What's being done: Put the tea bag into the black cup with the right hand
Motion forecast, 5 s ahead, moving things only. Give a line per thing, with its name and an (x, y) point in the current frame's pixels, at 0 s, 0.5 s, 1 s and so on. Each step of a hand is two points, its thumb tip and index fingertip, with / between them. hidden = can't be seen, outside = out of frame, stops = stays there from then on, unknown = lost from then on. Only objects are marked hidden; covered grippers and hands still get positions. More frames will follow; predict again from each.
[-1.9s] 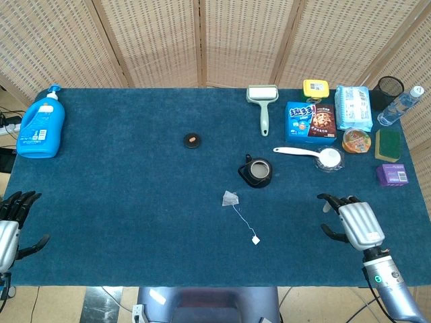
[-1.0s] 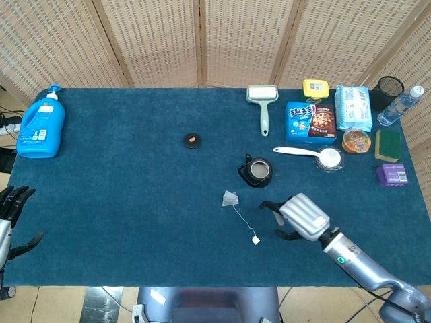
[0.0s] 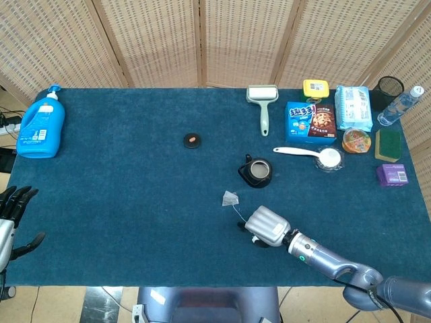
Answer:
right hand: (255, 242)/(239, 226) (257, 242)/(245, 229) (258, 241)/(250, 231) (258, 240)/(251, 231) (258, 240)/(251, 233) (258, 242)/(251, 234) (257, 242)/(251, 234) (257, 241)/(251, 234) (257, 241)/(251, 234) (257, 240)/(252, 235) (258, 235)/(253, 229)

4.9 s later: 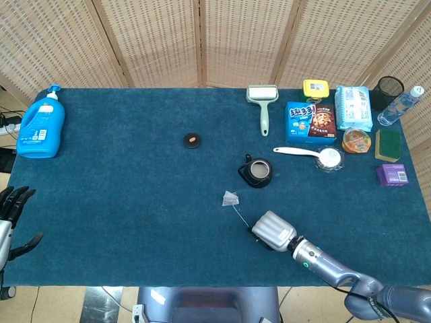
white tea bag with string and tag: (232, 201) (232, 200) (251, 197) (264, 188) (265, 166) (267, 168) (264, 169) (260, 169) stops
left hand: (42, 233)/(35, 190) (50, 234)/(44, 191) (55, 236)/(51, 194) (59, 238)/(55, 196) (59, 240)/(55, 198) (55, 240)/(51, 199) (53, 241)/(48, 199) (52, 241)/(48, 199) (54, 241)/(50, 199) stops
right hand: (257, 239)/(252, 233) (262, 219)/(257, 212) (269, 197)/(265, 188) (274, 177)/(272, 168) (277, 157)/(277, 150) (274, 155)/(273, 148) (271, 155)/(270, 148) (269, 164)/(268, 157) (274, 184)/(271, 176) (280, 196)/(273, 183) (282, 187)/(271, 170)

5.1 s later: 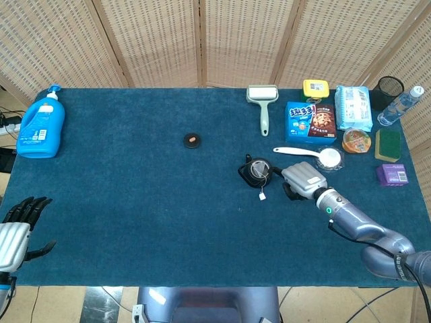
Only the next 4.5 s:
left hand: (55, 242)/(52, 199) (57, 240)/(54, 199) (55, 239)/(52, 199) (54, 239)/(50, 199) (53, 240)/(48, 200) (55, 239)/(51, 198) (56, 236)/(51, 195) (53, 232)/(44, 192) (53, 232)/(43, 192) (56, 236)/(47, 196)
right hand: (284, 184)/(271, 169) (286, 182)/(274, 168) (281, 181)/(269, 168) (278, 186)/(264, 169) (271, 189)/(257, 171) (271, 188)/(257, 170) (277, 178)/(261, 157) (320, 184)/(312, 159) (355, 199)/(352, 172) (369, 216)/(368, 190)

